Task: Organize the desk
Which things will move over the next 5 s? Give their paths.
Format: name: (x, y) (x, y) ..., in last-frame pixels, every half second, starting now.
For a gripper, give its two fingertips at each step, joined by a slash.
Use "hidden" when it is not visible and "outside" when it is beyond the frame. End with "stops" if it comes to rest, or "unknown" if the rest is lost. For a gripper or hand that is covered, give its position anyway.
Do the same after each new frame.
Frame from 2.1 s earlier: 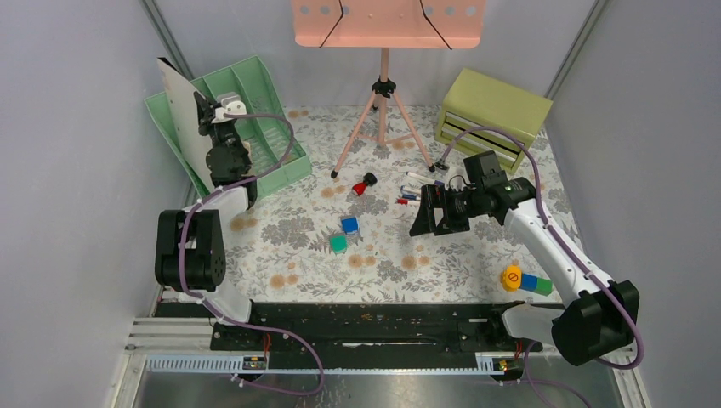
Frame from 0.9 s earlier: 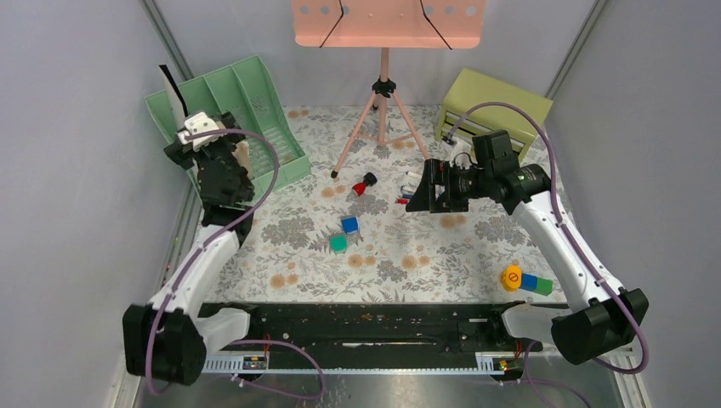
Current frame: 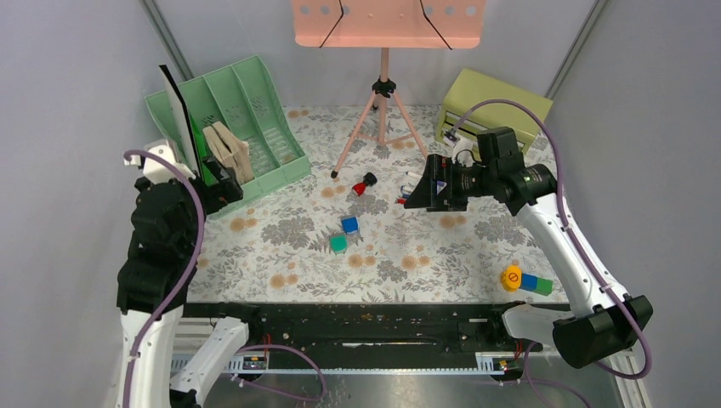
robot's left gripper: (192, 181)/(233, 168) (182, 142)/(226, 128) (168, 125)/(208, 104) (159, 124)/(196, 107) (171, 117)/(186, 110) (174, 121)/(175, 120) (166, 128)/(167, 128) (172, 125)/(173, 125) (170, 119)/(171, 118) (158, 126)/(181, 119) (156, 147)/(198, 131)

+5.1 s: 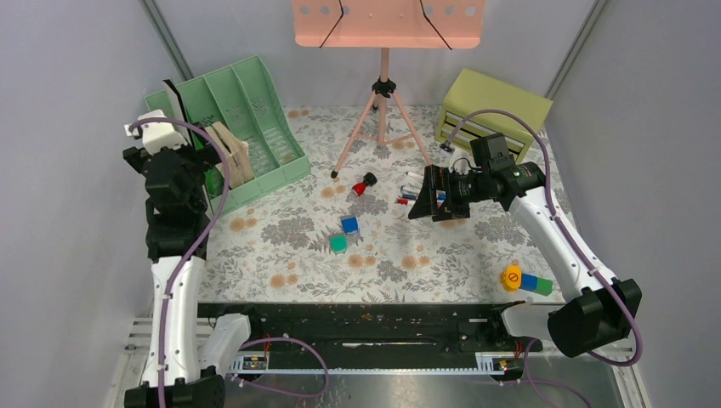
black and cream notebook: (187, 137) (187, 137) (187, 137) (187, 137) (187, 137) (186, 138) (180, 139) (173, 140) (167, 133) (165, 123) (164, 118)
robot's left gripper: (161, 152)/(202, 135) (165, 153)/(198, 124) (187, 196)/(215, 170) (197, 214)/(211, 204) (199, 203)/(201, 201) (193, 208)/(210, 197) (202, 213)/(214, 205) (202, 208)/(202, 208) (192, 194)/(193, 193) (193, 181)/(194, 181) (193, 183)/(194, 182)
robot's right gripper: (410, 216)/(432, 218) (409, 215)/(431, 218) (408, 211)/(431, 214) (399, 186)/(419, 191) (397, 186)/(417, 192) (397, 187)/(417, 193) (398, 190)/(417, 197) (399, 193)/(418, 199) (399, 199)/(419, 205) (400, 210)/(420, 216) (401, 215)/(421, 221)

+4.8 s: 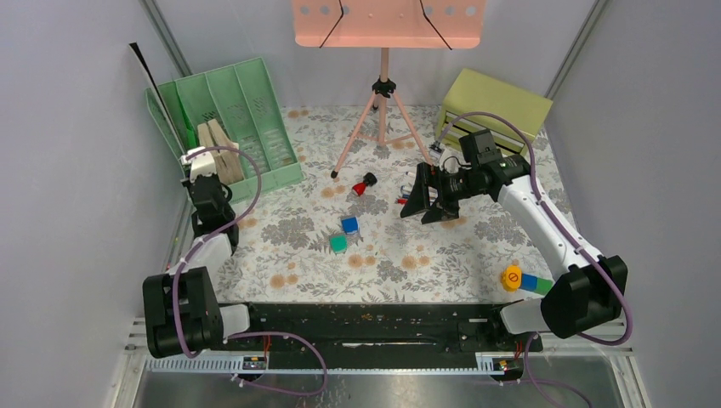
black and cream notebook: (164, 117) (162, 119) (159, 122) (164, 128) (168, 134) stops
robot's left gripper: (194, 178)/(195, 177) (189, 188)/(190, 188) (185, 192)/(185, 192) (186, 194)/(187, 194) (172, 203)/(198, 184) (175, 197)/(202, 171) (233, 230)/(249, 203) (283, 255)/(304, 232) (319, 226)/(350, 220) (380, 188)/(411, 183) (403, 176)/(431, 164)
robot's right gripper: (401, 215)/(421, 221) (401, 216)/(421, 221) (401, 216)/(421, 222) (401, 216)/(421, 222) (401, 215)/(421, 221) (400, 209)/(422, 215) (402, 208)/(426, 214) (410, 219)/(435, 229) (437, 199)/(462, 216) (455, 191)/(481, 208) (486, 184)/(515, 202)

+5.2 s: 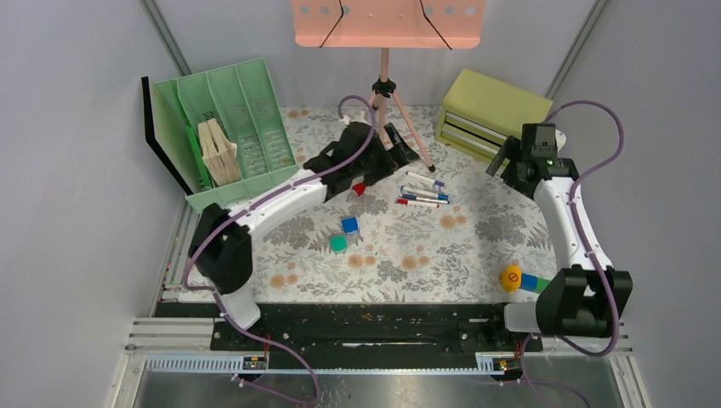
robot's left gripper: (392, 171)/(418, 157) (373, 176)/(396, 160) (370, 185)/(393, 169) (370, 185)/(393, 169) (370, 182)/(394, 166) (368, 183)/(393, 167) (368, 184)/(393, 169) (368, 185)/(394, 172) (407, 183)/(434, 175) (432, 147)/(458, 149) (450, 127)/(468, 119)
robot's right gripper: (494, 173)/(524, 190) (513, 147)/(542, 162) (515, 149)/(543, 158) (525, 148)/(550, 157) (539, 152)/(539, 152) (536, 157)/(537, 157) (515, 127)/(539, 144) (521, 91)/(540, 111) (517, 128)/(537, 151) (524, 133)/(544, 158) (513, 132)/(526, 158)

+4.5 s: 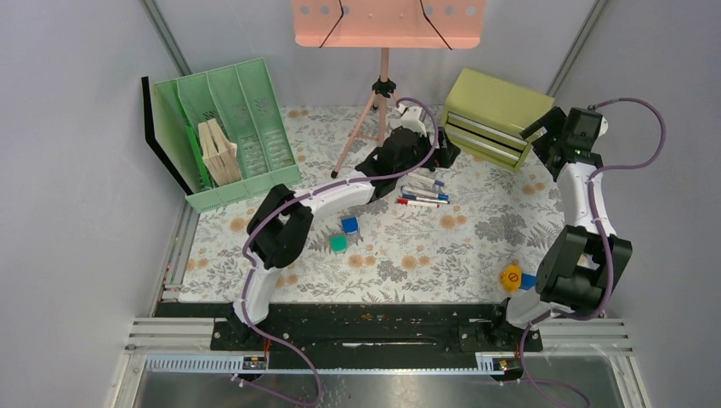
yellow-green drawer box: (495, 119) (495, 119) (495, 119) (495, 119) (495, 119) (495, 119) (495, 120) (495, 121) (495, 131) (496, 147) (496, 155)
robot's left gripper: (432, 147)/(458, 148) (451, 127)/(468, 119) (454, 150)/(468, 137) (418, 140)/(435, 138) (392, 171)/(409, 172) (383, 178)/(402, 179) (375, 181)/(395, 186) (371, 183)/(393, 189) (369, 180)/(391, 188) stops
robot's right gripper: (524, 133)/(543, 158) (512, 132)/(526, 158) (504, 138)/(514, 165) (483, 127)/(489, 151) (491, 117)/(492, 138) (488, 113)/(488, 134) (491, 112)/(489, 126) (491, 114)/(488, 128) (488, 124)/(485, 140) (488, 145)/(485, 161) (489, 157)/(486, 174)

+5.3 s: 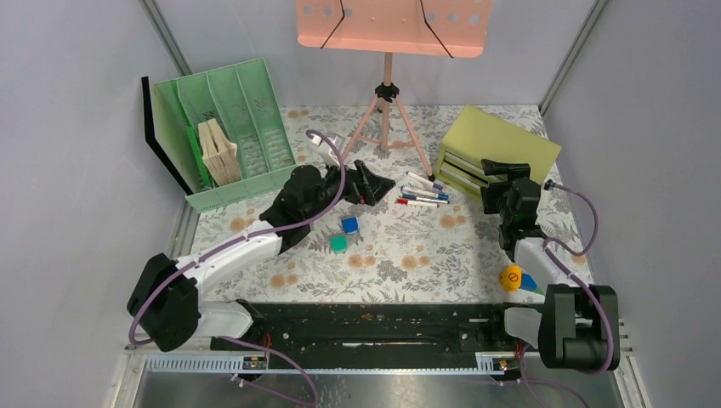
robot's left gripper: (371, 176)/(394, 181) (384, 189)/(403, 182) (399, 197)/(414, 183) (430, 198)/(442, 181) (456, 176)/(463, 162) (458, 174)/(463, 165) (460, 171)/(464, 161) (463, 160)/(465, 156) (463, 158)/(463, 157) (455, 167)/(455, 166) (447, 177)/(447, 176)
robot's right gripper: (484, 160)/(483, 186) (460, 189)/(466, 218) (478, 181)/(499, 205) (486, 173)/(510, 196) (499, 156)/(520, 180) (506, 143)/(528, 168) (504, 150)/(527, 173) stops

